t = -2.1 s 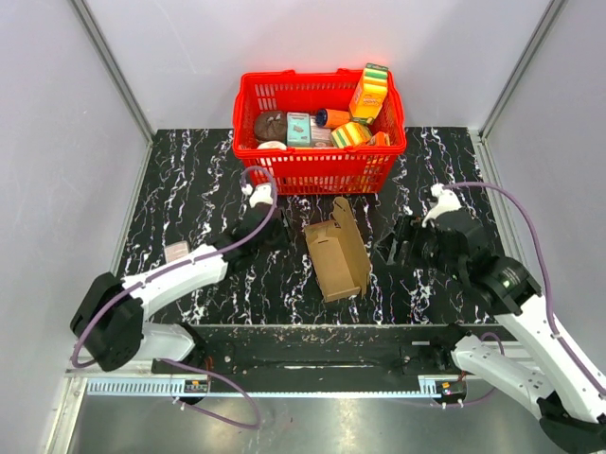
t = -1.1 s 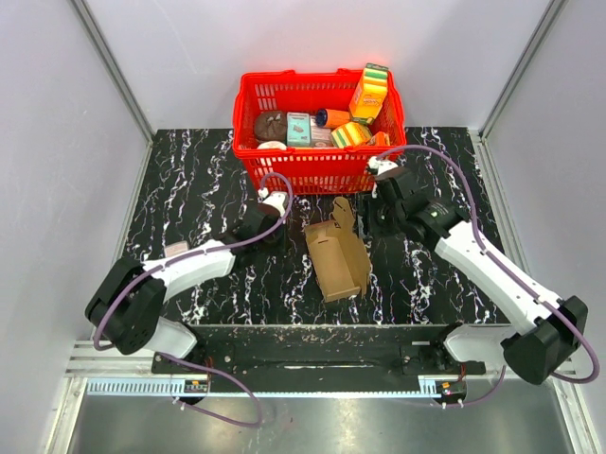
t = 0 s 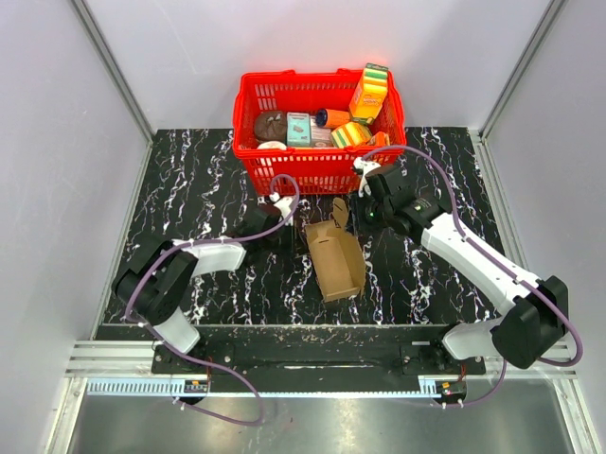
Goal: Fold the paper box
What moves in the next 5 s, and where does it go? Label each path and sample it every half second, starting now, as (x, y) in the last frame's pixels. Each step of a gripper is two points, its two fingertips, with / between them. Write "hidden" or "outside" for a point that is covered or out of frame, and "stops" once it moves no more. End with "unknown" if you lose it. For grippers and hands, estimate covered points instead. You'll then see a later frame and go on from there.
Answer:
brown cardboard box: (336, 254) (336, 254) (337, 254) (341, 253) (354, 255) (355, 263) (356, 266) (359, 268) (363, 270) (363, 270) (345, 273)
robot's left gripper: (308, 250)/(308, 250) (309, 254)/(309, 254) (299, 251)/(299, 251) (291, 242)/(291, 242) (289, 242)/(289, 242) (287, 244)/(287, 244) (285, 248)/(285, 248) (285, 248)/(285, 248) (283, 253)/(283, 253) (282, 256)/(282, 256) (280, 262)/(280, 262)
robot's right gripper: (347, 229)/(352, 228) (346, 232)/(350, 231) (347, 233)/(351, 232) (355, 232)/(355, 232) (378, 242)/(378, 242) (375, 258)/(379, 258) (367, 268)/(378, 270) (381, 253)/(404, 256) (394, 261)/(394, 261) (395, 275)/(395, 275) (379, 287)/(379, 287)

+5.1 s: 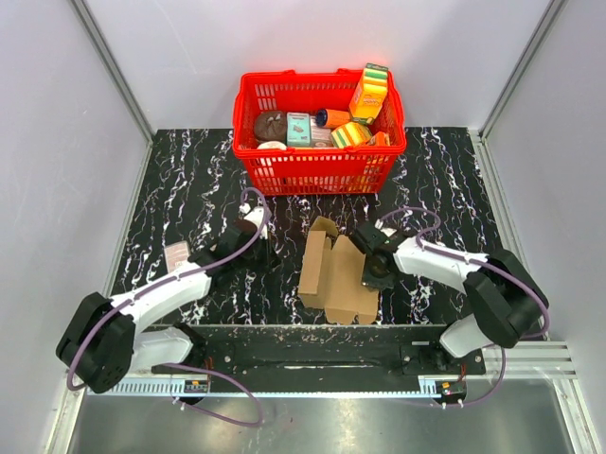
brown cardboard box: (339, 273) (302, 281) (296, 281) (295, 281) (295, 281) (296, 279) (307, 279) (317, 281) (316, 285) (316, 289) (313, 292)
robot's left gripper: (280, 261)/(280, 261) (270, 259)/(270, 259) (247, 249)/(247, 249) (236, 243)/(236, 243) (232, 243)/(232, 243) (231, 244)/(231, 244) stops
robot's right gripper: (371, 289)/(371, 289) (334, 302)/(334, 302) (333, 294)/(333, 294) (309, 287)/(309, 287) (295, 292)/(307, 281) (297, 292)/(310, 279) (304, 281)/(322, 274) (313, 277)/(332, 283) (329, 288)/(348, 292) (323, 303)/(323, 303) (295, 306)/(295, 306)

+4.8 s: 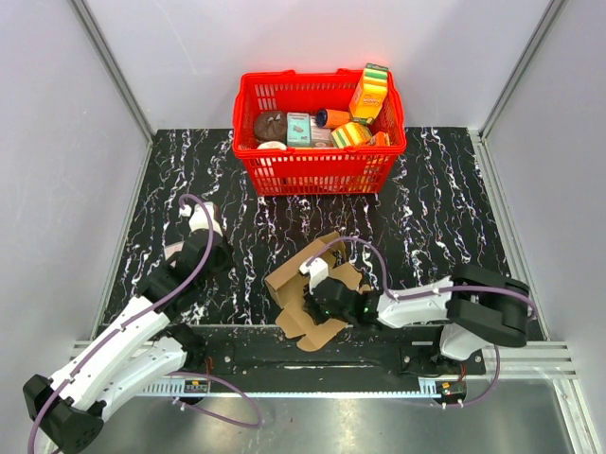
brown cardboard box: (315, 292) (310, 291) (304, 290) stops
robot's left gripper: (230, 247)/(230, 247) (228, 248)/(228, 248) (250, 232)/(250, 232) (280, 234)/(280, 234) (282, 235)/(282, 235) (284, 232)/(284, 232) (319, 197)/(319, 197) (318, 216)/(318, 216) (323, 223)/(323, 223) (327, 233)/(327, 233) (326, 237)/(326, 237)
robot's right gripper: (303, 307)/(303, 307) (283, 302)/(283, 302) (310, 267)/(310, 267) (356, 270)/(356, 270) (342, 274)/(342, 274) stops

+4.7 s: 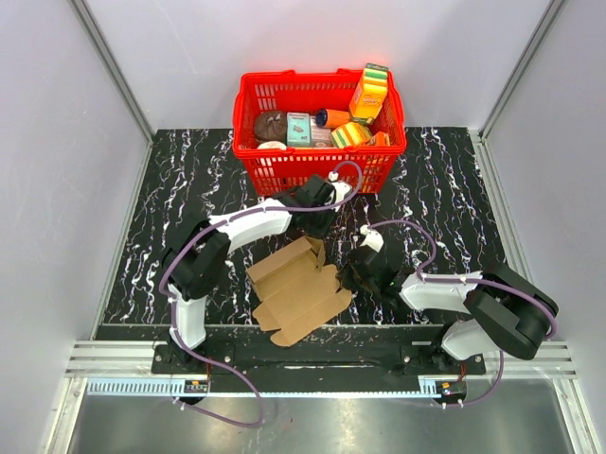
robot's left gripper: (327, 235)/(327, 235) (326, 238)/(326, 238) (326, 238)/(326, 238) (331, 228)/(331, 228) (330, 229)/(330, 229) (328, 232)/(328, 232) (325, 237)/(325, 237) (326, 238)/(326, 238) (326, 239)/(326, 239) (327, 236)/(327, 236) (329, 223)/(329, 223)
robot's right gripper: (338, 275)/(338, 275) (341, 272)/(343, 273) (335, 261)/(341, 262) (335, 261)/(343, 262) (341, 262)/(349, 263) (341, 256)/(350, 257) (333, 250)/(344, 248) (325, 254)/(337, 250) (327, 258)/(342, 250) (320, 260)/(332, 252) (318, 260)/(329, 252)

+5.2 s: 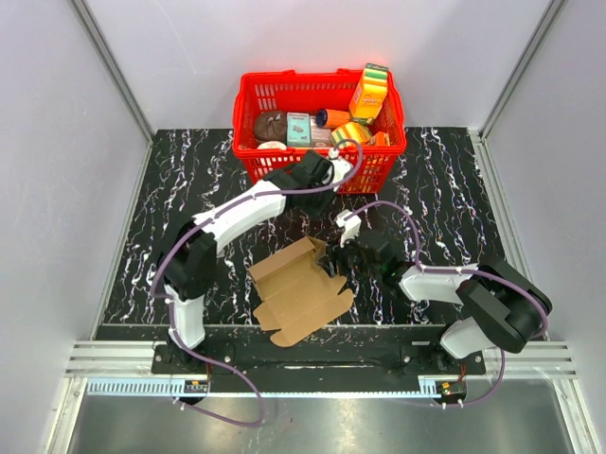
robot's left gripper: (321, 213)/(321, 213) (281, 231)/(281, 231) (277, 250)/(277, 250) (283, 252)/(283, 252) (285, 255)/(285, 255) stops
robot's right gripper: (317, 260)/(328, 252) (317, 260)/(327, 252) (316, 261)/(326, 253) (316, 262)/(326, 253) (315, 264)/(324, 255) (313, 263)/(321, 254) (316, 256)/(325, 245) (349, 229)/(351, 229) (338, 233)/(338, 233) (328, 242)/(328, 242) (327, 249)/(328, 249)

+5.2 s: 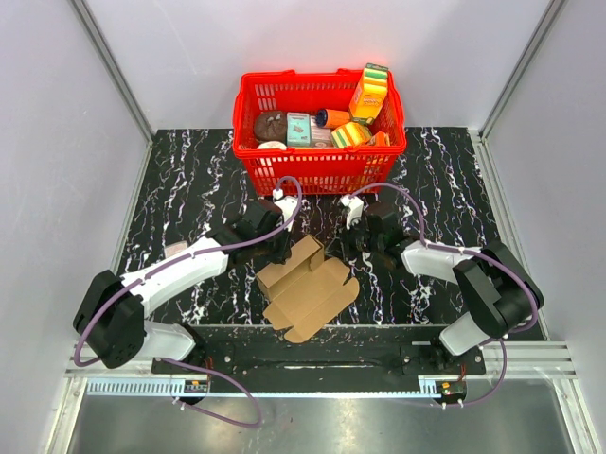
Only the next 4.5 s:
robot's left gripper: (290, 255)/(290, 255) (290, 255)/(290, 255) (290, 255)/(290, 255) (291, 255)/(291, 255) (293, 254)/(293, 254) (293, 254)/(293, 254) (293, 254)/(293, 254) (295, 255)/(295, 255) (297, 254)/(298, 254) (296, 243)/(301, 245)
robot's right gripper: (326, 251)/(328, 250) (324, 255)/(330, 250) (321, 259)/(330, 251) (318, 258)/(327, 249) (315, 255)/(323, 246) (313, 255)/(321, 246) (312, 250)/(317, 244) (314, 247)/(316, 245) (315, 246)/(316, 245) (317, 250)/(317, 250)

